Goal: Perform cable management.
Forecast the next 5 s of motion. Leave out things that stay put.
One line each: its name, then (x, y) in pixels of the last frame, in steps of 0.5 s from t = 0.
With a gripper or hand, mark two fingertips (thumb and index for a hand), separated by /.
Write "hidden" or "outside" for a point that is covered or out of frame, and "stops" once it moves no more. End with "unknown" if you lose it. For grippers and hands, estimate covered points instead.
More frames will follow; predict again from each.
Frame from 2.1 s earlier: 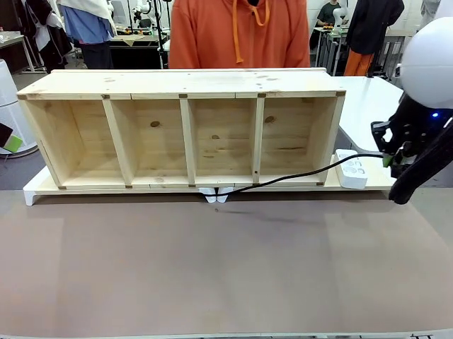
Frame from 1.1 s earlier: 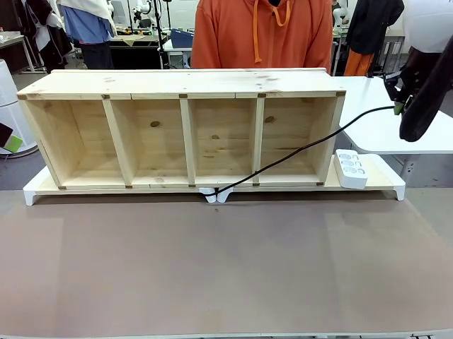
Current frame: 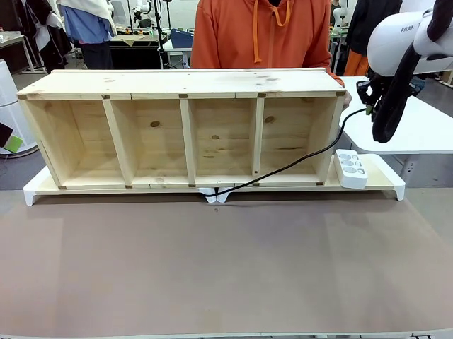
black power cable with plug: (301, 160) (301, 161) (301, 162) (301, 164) (301, 164) (301, 165) (301, 165) (303, 172) (305, 168) (310, 169) (326, 203)
human hand: (341, 102)/(343, 109) (349, 110)/(349, 117) (357, 118)/(354, 126) (365, 126)/(360, 135) (363, 118)/(358, 126) (361, 109)/(356, 118) (361, 109)/(357, 119) (361, 117)/(360, 126) (367, 115)/(367, 125) (385, 119)/(382, 130) (420, 128)/(414, 138)
robot's right gripper: (375, 114)/(369, 114) (371, 118)/(365, 117) (370, 117)/(365, 117) (370, 117)/(365, 117) (370, 117)/(365, 117) (370, 117)/(365, 117) (380, 116)/(361, 115) (390, 112)/(357, 110) stops

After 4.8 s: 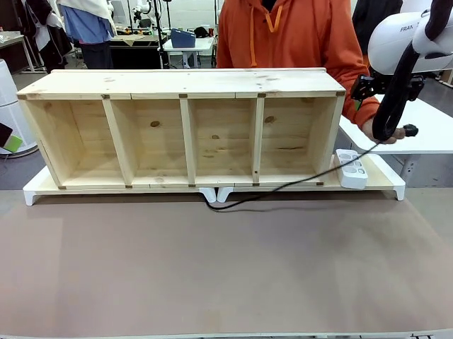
black power cable with plug: (314, 177) (344, 242) (333, 230) (326, 217) (335, 229) (337, 238) (339, 247) stops
human hand: (404, 131)/(399, 138) (444, 125)/(436, 138) (429, 102)/(421, 113) (400, 92)/(393, 101) (356, 147)/(359, 158) (356, 154)/(358, 165) (355, 160)/(357, 172) (356, 162)/(358, 173) (359, 162)/(363, 172) stops

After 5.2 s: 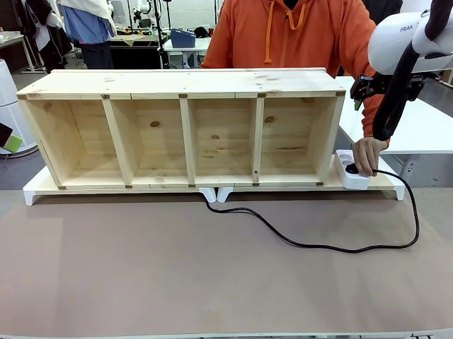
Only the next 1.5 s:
human hand: (356, 162)/(362, 174) (348, 163)/(358, 186) (347, 165)/(358, 186) outside

